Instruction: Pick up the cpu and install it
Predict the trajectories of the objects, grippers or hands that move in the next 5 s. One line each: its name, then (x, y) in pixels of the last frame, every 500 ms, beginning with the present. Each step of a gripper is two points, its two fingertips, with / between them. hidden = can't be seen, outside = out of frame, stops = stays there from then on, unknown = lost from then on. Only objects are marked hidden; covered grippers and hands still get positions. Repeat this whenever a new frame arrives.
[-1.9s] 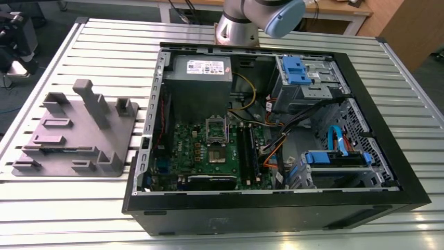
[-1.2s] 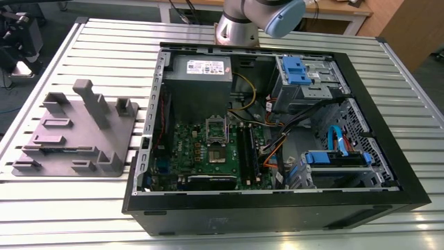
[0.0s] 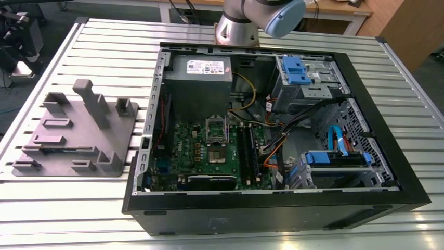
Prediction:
silver square CPU: (21, 69) (27, 70) (35, 71) (44, 72) (52, 72) (60, 72) (69, 73) (79, 73) (91, 74) (103, 75) (115, 75)
gripper: (39, 81)/(17, 81) (43, 81)/(21, 81) (52, 81)/(29, 82) (60, 82)/(38, 82) (68, 82)/(46, 82) (76, 82)/(54, 82) (84, 82)/(62, 83) (94, 83)/(72, 83) (105, 83)/(84, 83) (117, 83)/(96, 83) (129, 83)/(108, 84)

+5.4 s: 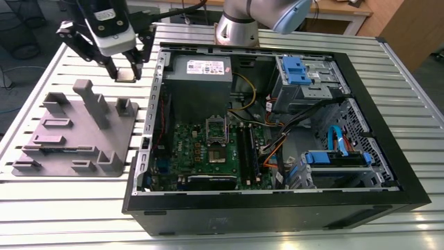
silver square CPU: (125, 76) (138, 76) (151, 77) (164, 77) (176, 78) (187, 79) (197, 79) (200, 80) stops
gripper: (139, 84)/(118, 84) (151, 84)/(130, 84) (163, 84)/(143, 85) (176, 85)/(155, 85) (188, 85)/(168, 85) (199, 85)/(179, 86) (209, 86)/(189, 86) (213, 86)/(193, 86) stops

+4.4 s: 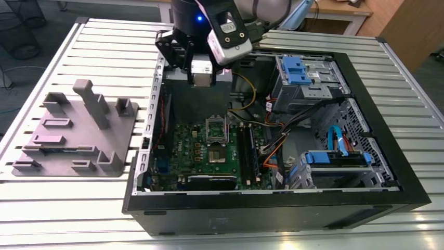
silver square CPU: (202, 81) (202, 82) (202, 84) (203, 85) (204, 87) (204, 87) (205, 88) (207, 88) (210, 88) (213, 89) (217, 89)
gripper: (214, 87)/(194, 87) (214, 88)/(194, 88) (214, 90)/(194, 90) (215, 92)/(194, 92) (215, 92)/(195, 93) (216, 94)/(196, 95) (216, 95)/(196, 95) (216, 95)/(196, 95) (217, 95)/(197, 95) (221, 95)/(201, 95) (227, 95)/(207, 96)

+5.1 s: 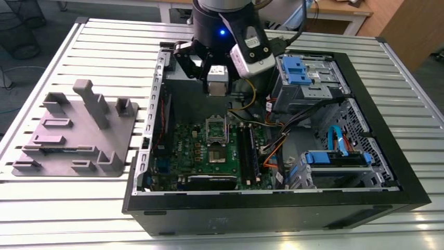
silver square CPU: (217, 89) (219, 93) (220, 96) (222, 100) (223, 103) (223, 106) (223, 108) (223, 110) (223, 112) (223, 115) (222, 117)
gripper: (228, 95)/(208, 96) (232, 96)/(212, 97) (234, 99)/(214, 99) (235, 103)/(215, 103) (235, 108)/(215, 108) (236, 113)/(215, 114) (236, 115)/(215, 115) (236, 116)/(215, 116) (236, 116)/(215, 117) (236, 118)/(215, 118) (235, 122)/(215, 122)

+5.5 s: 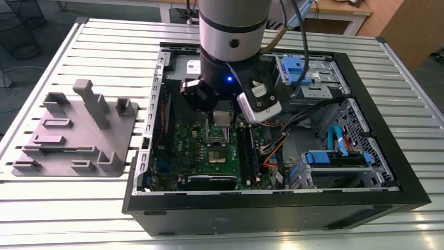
silver square CPU: (222, 119) (222, 122) (221, 124) (221, 127) (220, 128) (220, 129) (220, 131) (220, 132) (220, 133) stops
gripper: (235, 125)/(215, 125) (233, 129)/(214, 130) (233, 129)/(214, 130) (233, 133)/(214, 133) (233, 135)/(214, 136) (233, 137)/(214, 138) (233, 138)/(214, 138) (233, 138)/(214, 138) (233, 138)/(214, 139) (232, 140)/(214, 141) (232, 142)/(214, 143)

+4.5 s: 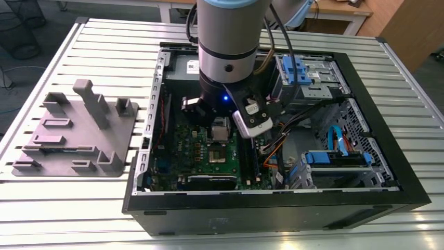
silver square CPU: (220, 133) (220, 135) (219, 137) (219, 137) (219, 138) (219, 139) (219, 141) (219, 142) (219, 144) stops
gripper: (232, 140)/(214, 141) (232, 142)/(214, 143) (232, 143)/(214, 144) (232, 143)/(214, 144) (232, 144)/(214, 144) (232, 145)/(214, 145) (231, 147)/(213, 147) (231, 148)/(213, 149) (231, 150)/(213, 151) (231, 152)/(213, 153) (231, 154)/(213, 154)

